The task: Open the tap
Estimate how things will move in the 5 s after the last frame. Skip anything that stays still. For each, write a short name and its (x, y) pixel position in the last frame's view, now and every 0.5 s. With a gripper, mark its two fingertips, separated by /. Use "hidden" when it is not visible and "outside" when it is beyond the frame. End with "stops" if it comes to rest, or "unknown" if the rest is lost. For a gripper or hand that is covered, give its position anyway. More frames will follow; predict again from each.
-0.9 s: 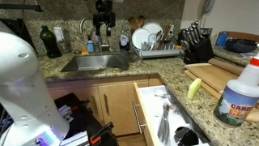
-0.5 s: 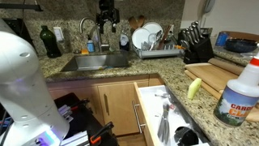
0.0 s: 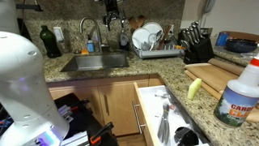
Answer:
black robot gripper: (109, 30)/(123, 28) (111, 30)/(125, 27) (117, 36)/(129, 35) (113, 35)/(122, 36) (111, 35)/(121, 35) (110, 37)/(120, 36) (109, 39)/(118, 37) (109, 37)/(119, 35) (113, 39)/(123, 37) (104, 38)/(114, 35) (102, 37)/(111, 34)

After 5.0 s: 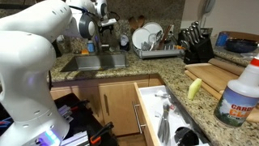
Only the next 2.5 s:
black robot gripper: (102, 37)/(111, 34) (104, 40)/(113, 38) (105, 43)/(114, 42) (105, 44)/(114, 43) (105, 45)/(114, 44) (105, 47)/(114, 45)

